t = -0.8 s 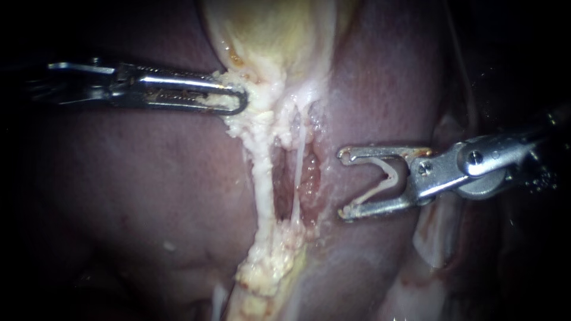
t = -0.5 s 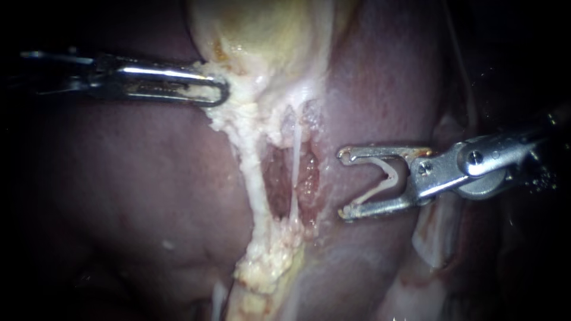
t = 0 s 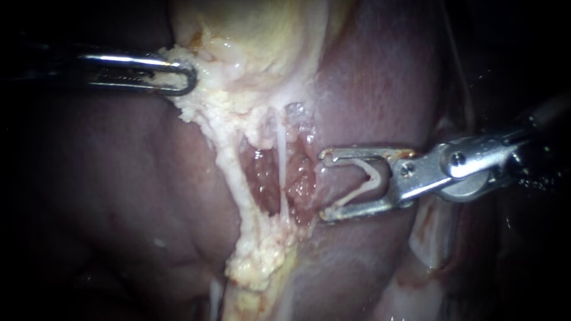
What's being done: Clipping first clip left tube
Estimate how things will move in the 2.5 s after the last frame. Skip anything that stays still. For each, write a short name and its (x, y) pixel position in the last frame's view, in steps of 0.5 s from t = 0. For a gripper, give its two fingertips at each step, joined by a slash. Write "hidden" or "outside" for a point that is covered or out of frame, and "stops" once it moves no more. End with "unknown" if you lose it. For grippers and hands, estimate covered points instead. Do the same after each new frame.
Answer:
white surgical clip: (354, 186) (317, 201) (279, 215) (254, 227) (248, 235) (242, 243)
right gripper: (321, 156)/(321, 216) (283, 173)/(285, 232) (245, 190)/(250, 249) (220, 207)/(225, 258) (214, 223)/(217, 257) (207, 239)/(209, 255)

